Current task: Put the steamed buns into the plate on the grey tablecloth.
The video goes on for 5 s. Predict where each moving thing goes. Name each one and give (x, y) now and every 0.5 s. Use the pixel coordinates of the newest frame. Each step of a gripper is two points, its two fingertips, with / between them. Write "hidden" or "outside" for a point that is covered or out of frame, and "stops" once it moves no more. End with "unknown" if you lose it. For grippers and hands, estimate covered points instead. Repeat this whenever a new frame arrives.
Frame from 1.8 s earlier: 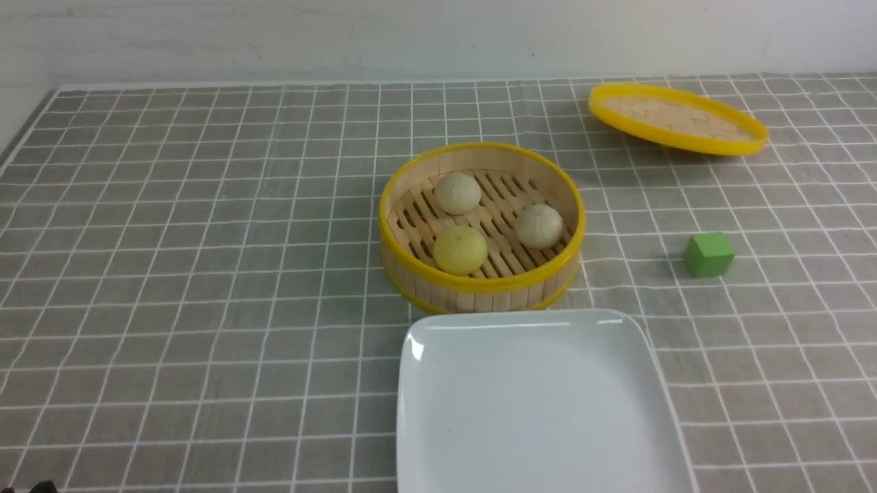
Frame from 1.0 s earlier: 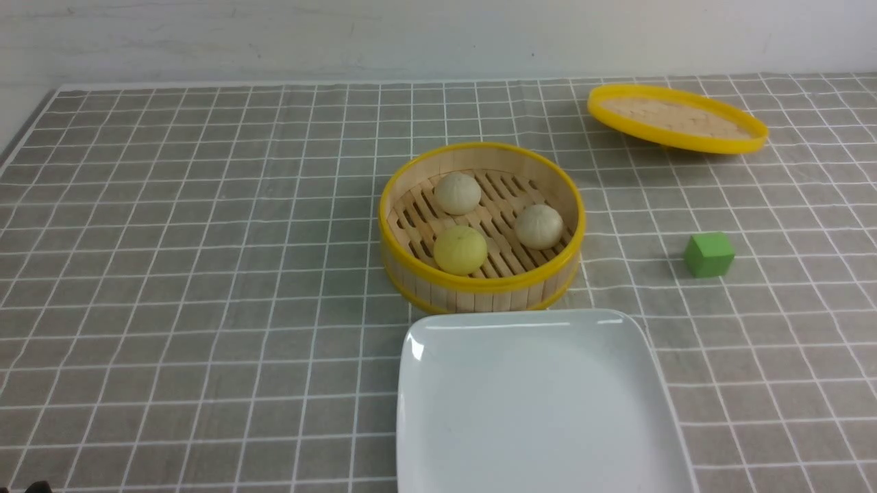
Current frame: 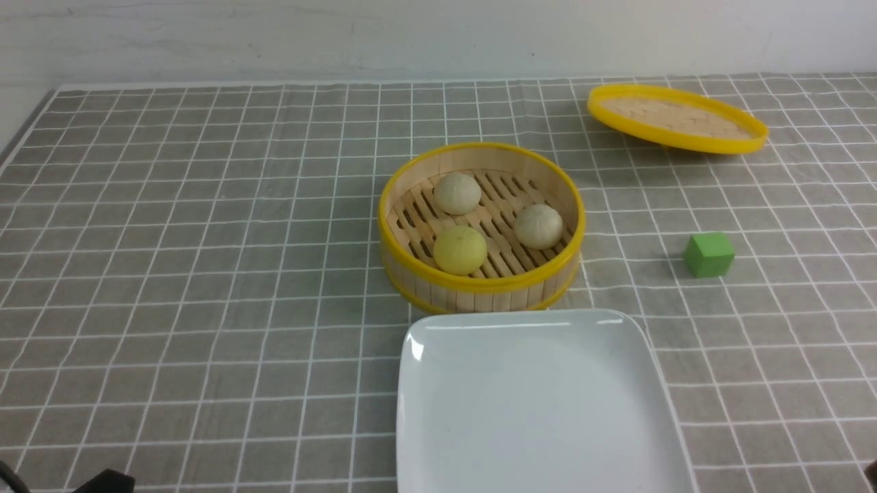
white steamed bun: (539, 226) (539, 226) (539, 226) (539, 226) (555, 199) (572, 171) (587, 284) (601, 433) (599, 445) stops
robot's left gripper: outside/(118, 484) (63, 444)/(66, 441) outside outside outside/(139, 492) outside/(146, 489) outside/(143, 489) outside/(140, 487) (199, 411)/(231, 395) (362, 270)/(411, 256) (444, 206)/(497, 209)
robot's right gripper: outside outside (744, 400)/(748, 400) (609, 264)/(636, 256) (524, 211)/(550, 200) (550, 178)/(553, 177) (615, 321)/(619, 319) (567, 419)/(610, 397) (732, 287)/(771, 263) outside outside

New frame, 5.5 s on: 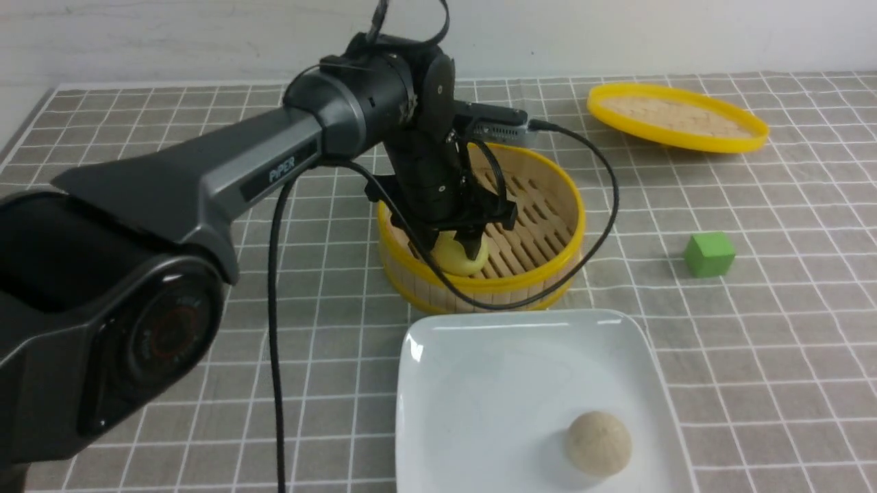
yellow steamed bun: (460, 249) (447, 177) (459, 363) (470, 403) (454, 408) (453, 408) (452, 408) (451, 408) (451, 408) (451, 408) hidden
white steamed bun: hidden (458, 193) hidden hidden (458, 193) (439, 124) (421, 55) (392, 5) (307, 379) (362, 472) (451, 466)
robot's left gripper: (437, 242)/(475, 251) (450, 173)/(452, 174) (456, 344)/(460, 346) (455, 367)/(503, 377) (424, 160)/(483, 159) (444, 189)/(490, 186) (459, 166)/(461, 167) outside (281, 405)/(286, 404) (341, 472)/(345, 471) (460, 466)/(466, 467)
robot's right gripper: outside outside outside outside outside outside outside outside (872, 434)/outside stops

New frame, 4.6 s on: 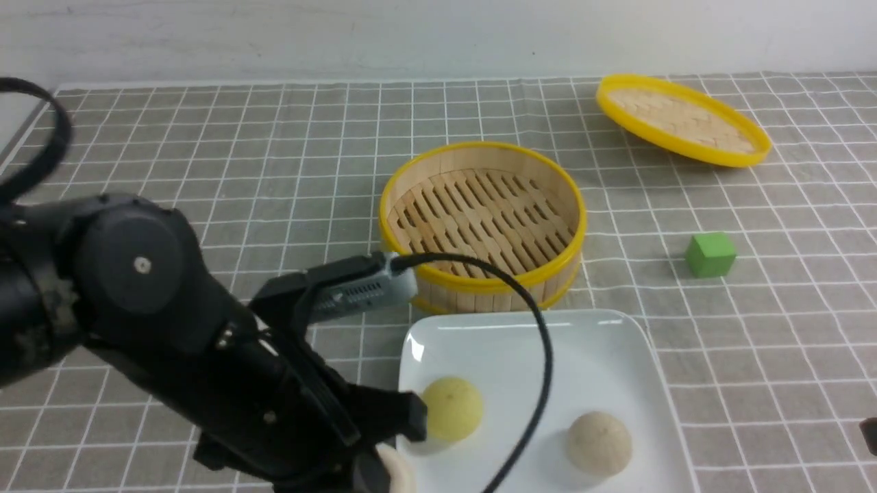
white steamed bun: (380, 477) (469, 463) (465, 473) (475, 481) (476, 488) stops
robot's left gripper: (367, 486)/(372, 485) (461, 458)/(470, 459) (440, 468)/(490, 474) (443, 460)/(500, 466) (452, 444)/(511, 447) (465, 317)/(484, 321) (464, 313)/(464, 313) (459, 311)/(460, 311) (452, 307)/(454, 308) (443, 301)/(446, 302) (417, 189)/(421, 190)
robot's right gripper: (871, 435)/outside (872, 439)/outside (874, 447)/outside (872, 451)/outside (872, 460)/outside outside outside outside outside outside outside

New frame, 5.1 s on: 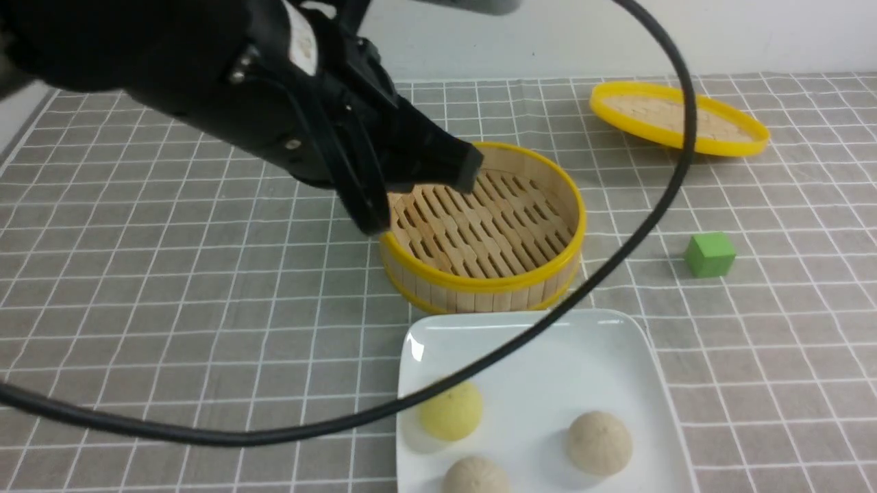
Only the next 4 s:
robot's left gripper: (404, 171)/(409, 173) (249, 146)/(255, 148) (117, 216)/(124, 218) (173, 352)/(175, 352) (189, 386)/(192, 386) (112, 438)/(118, 439) outside outside outside

